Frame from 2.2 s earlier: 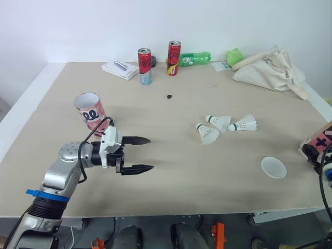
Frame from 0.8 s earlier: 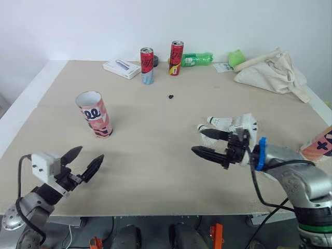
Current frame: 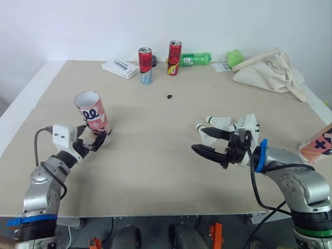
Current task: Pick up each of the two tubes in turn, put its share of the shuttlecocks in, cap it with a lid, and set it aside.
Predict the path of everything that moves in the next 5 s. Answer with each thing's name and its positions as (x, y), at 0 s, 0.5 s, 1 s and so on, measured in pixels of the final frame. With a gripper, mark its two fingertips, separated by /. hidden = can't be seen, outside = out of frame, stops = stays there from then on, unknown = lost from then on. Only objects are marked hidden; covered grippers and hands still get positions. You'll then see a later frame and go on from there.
pink tube with navy lettering: (94, 115) (96, 113) (97, 110) (99, 112) (101, 114) (100, 114) (100, 113) (100, 113) (102, 114) (112, 122) (124, 137)
left gripper: (86, 125)/(107, 132) (93, 117)/(114, 123) (92, 112)/(112, 116) (96, 115)/(116, 121) (98, 116)/(118, 124) (97, 114)/(118, 120) (96, 113)/(117, 117) (96, 113)/(117, 117) (99, 113)/(119, 120) (113, 120)/(125, 133) (129, 136)/(130, 155)
right gripper: (201, 129)/(191, 146) (208, 129)/(196, 146) (209, 131)/(197, 147) (210, 131)/(198, 147) (210, 131)/(198, 147) (210, 131)/(198, 147) (210, 131)/(198, 147) (210, 132)/(198, 148) (213, 130)/(202, 146) (216, 133)/(204, 148) (211, 140)/(196, 153)

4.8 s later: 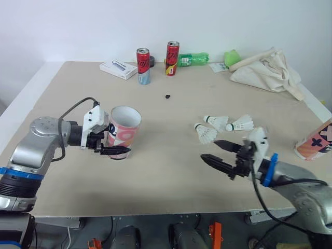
pink tube with navy lettering: (123, 132) (126, 143) (128, 146) (129, 147) (131, 147) (132, 148) (133, 148) (134, 148) (135, 147) (136, 148) (137, 150)
white feather shuttlecock: (205, 134) (208, 134) (206, 133) (206, 132) (191, 130) (198, 110) (181, 110) hidden hidden hidden hidden
left gripper: (128, 131)/(131, 150) (130, 143)/(129, 162) (132, 147)/(130, 165) (133, 148)/(131, 166) (135, 148)/(133, 166) (135, 148)/(134, 167) (136, 148)/(134, 167) (137, 148)/(135, 166) (138, 148)/(136, 166) (138, 149)/(137, 167) (139, 150)/(138, 168)
right gripper: (213, 142)/(200, 156) (208, 138)/(191, 148) (206, 135)/(188, 141) (201, 135)/(190, 139) (196, 137)/(193, 139) (201, 120)/(199, 122) (192, 122)/(190, 124) (191, 122)/(190, 133) (190, 122)/(190, 143) (245, 121)/(235, 135) (270, 124)/(257, 131)

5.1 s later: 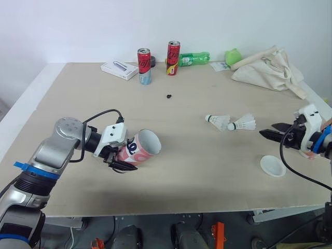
white feather shuttlecock: (243, 123) (242, 123) (242, 125) (242, 127) (241, 130) (244, 132) (224, 130) (179, 129) (160, 136) hidden hidden
right gripper: (271, 125)/(259, 131) (257, 126)/(246, 133) (254, 129)/(243, 137) (251, 133)/(239, 141) (246, 136)/(240, 141) (247, 138)/(245, 140) (232, 135)/(230, 137) (192, 133)/(190, 136) (188, 131)/(186, 139) (222, 120)/(217, 132) (226, 123)/(218, 133)

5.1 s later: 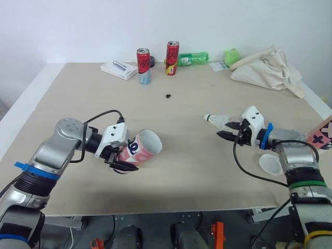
pink tube with navy lettering: (138, 150) (137, 151) (136, 151) (138, 150) (141, 150) (141, 150) (140, 150) (141, 150) (143, 149) (154, 140) (168, 136)
white feather shuttlecock: (218, 121) (207, 122) (196, 122) (164, 133) (152, 143) (150, 145) (149, 144) hidden (152, 143) (161, 132) (171, 125)
left gripper: (141, 151)/(139, 169) (140, 151)/(138, 169) (139, 151)/(138, 169) (141, 150)/(140, 169) (143, 151)/(141, 169) (143, 151)/(141, 169) (143, 150)/(141, 169) (143, 150)/(142, 169) (145, 148)/(145, 167) (154, 138)/(158, 159) (169, 132)/(177, 152)
right gripper: (225, 124)/(216, 133) (212, 126)/(207, 133) (200, 128)/(197, 132) (171, 135)/(168, 142) (167, 136)/(173, 158) (160, 138)/(165, 153) (153, 141)/(154, 144) (142, 148)/(144, 151) (163, 137)/(165, 140) (205, 132)/(205, 135) (236, 146)/(235, 148)

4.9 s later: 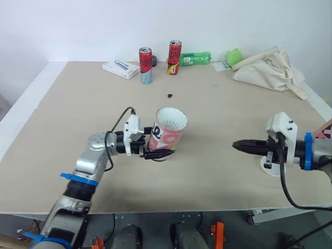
pink tube with navy lettering: (167, 134) (174, 143) (171, 141) (168, 140) (167, 141) (166, 142) (167, 142) (169, 142) (175, 144) (180, 147) (181, 147)
white feather shuttlecock: (170, 123) (177, 133) (173, 130) (169, 128) (168, 130) (168, 131) (168, 131) (171, 131) hidden hidden hidden
round white plastic lid: (273, 166) (273, 165) (270, 164) (267, 162) (266, 167) (264, 171) (252, 165) (223, 144) (206, 139) (189, 135) (186, 133)
left gripper: (167, 131)/(175, 151) (175, 140)/(183, 157) (172, 137)/(181, 154) (169, 135)/(178, 151) (168, 136)/(178, 153) (167, 137)/(178, 154) (168, 137)/(178, 155) (170, 137)/(180, 155) (176, 140)/(185, 159) (181, 143)/(189, 163) (182, 143)/(190, 162)
right gripper: (233, 144)/(232, 146) (247, 155)/(246, 157) (263, 152)/(255, 161) (278, 149)/(265, 164) (273, 155)/(264, 165) (268, 161)/(264, 166) (253, 155)/(251, 157) (222, 129)/(220, 133) (200, 127)/(200, 131) (178, 124)/(179, 129) (174, 123)/(176, 127)

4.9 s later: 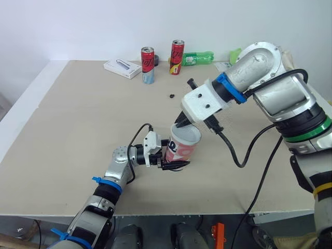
right gripper: (174, 123)/(176, 127) (174, 124)/(176, 127) (174, 123)/(177, 127) (176, 123)/(178, 126) (177, 119)/(180, 123) (178, 122)/(180, 125) (174, 124)/(179, 130) (166, 117)/(179, 134) (182, 105)/(191, 123) (185, 119)/(190, 128) (187, 129)/(189, 132)

